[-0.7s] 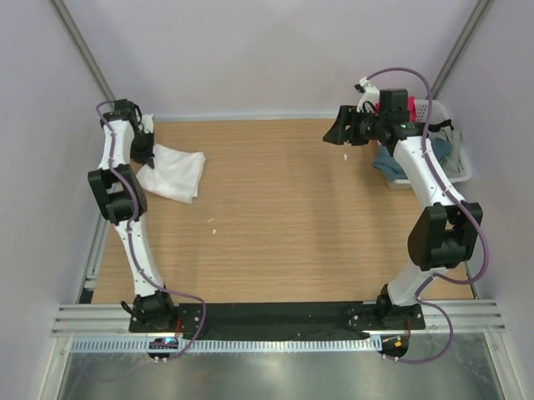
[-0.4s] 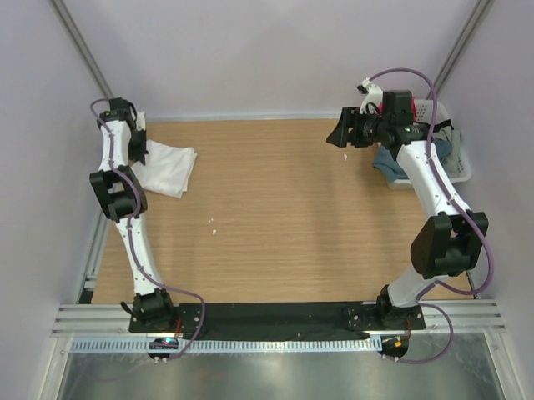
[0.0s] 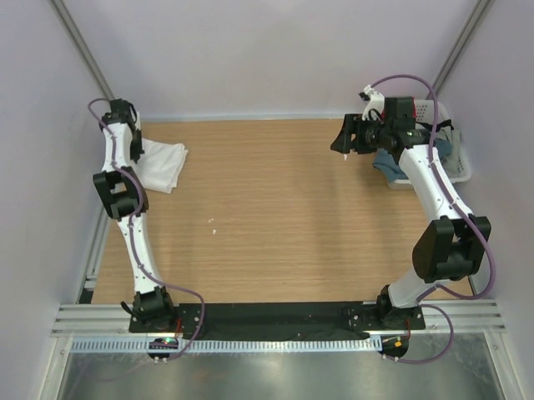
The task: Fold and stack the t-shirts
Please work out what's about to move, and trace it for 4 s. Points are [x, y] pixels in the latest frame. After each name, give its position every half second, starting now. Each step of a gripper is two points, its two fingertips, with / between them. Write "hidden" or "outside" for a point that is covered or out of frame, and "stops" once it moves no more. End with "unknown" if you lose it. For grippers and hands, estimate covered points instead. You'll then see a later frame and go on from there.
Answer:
folded white t-shirt: [156, 164] [148, 160] [143, 158] [143, 158] stops
robot's left gripper: [135, 162]/[135, 162] [126, 161]/[126, 161] [121, 160]/[121, 160] [120, 161]/[121, 161] [117, 161]/[117, 161] [114, 160]/[114, 160] [104, 152]/[118, 151] [120, 104]/[150, 101] [176, 165]/[198, 156]
robot's right gripper: [332, 146]/[348, 145] [335, 148]/[351, 147] [336, 148]/[353, 147] [337, 148]/[354, 147] [337, 152]/[355, 151] [339, 152]/[356, 152] [341, 152]/[359, 152] [360, 150]/[386, 153] [385, 170]/[416, 177]

